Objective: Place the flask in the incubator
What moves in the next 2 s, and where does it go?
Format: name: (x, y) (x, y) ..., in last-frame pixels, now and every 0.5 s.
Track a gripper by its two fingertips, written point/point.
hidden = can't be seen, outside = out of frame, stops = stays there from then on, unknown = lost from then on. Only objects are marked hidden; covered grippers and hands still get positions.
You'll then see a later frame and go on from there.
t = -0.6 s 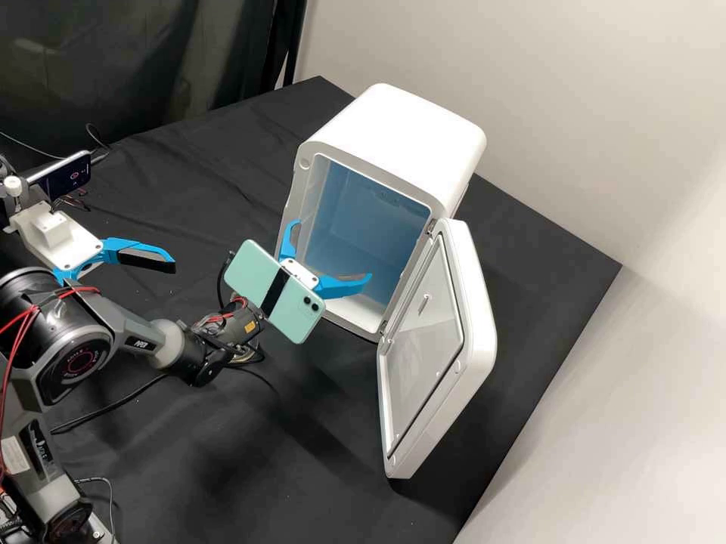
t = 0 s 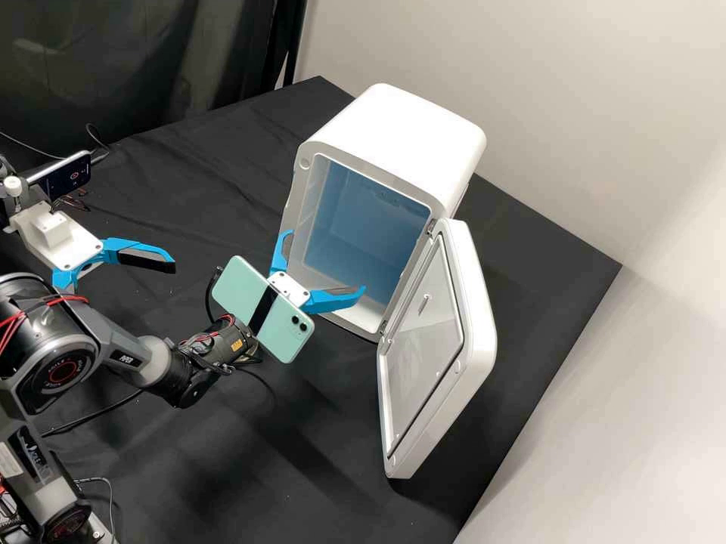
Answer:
robot's left gripper: (77, 321)/(166, 260) (82, 302)/(167, 245) (126, 289)/(189, 230) (129, 275)/(187, 215) (104, 260)/(170, 203)

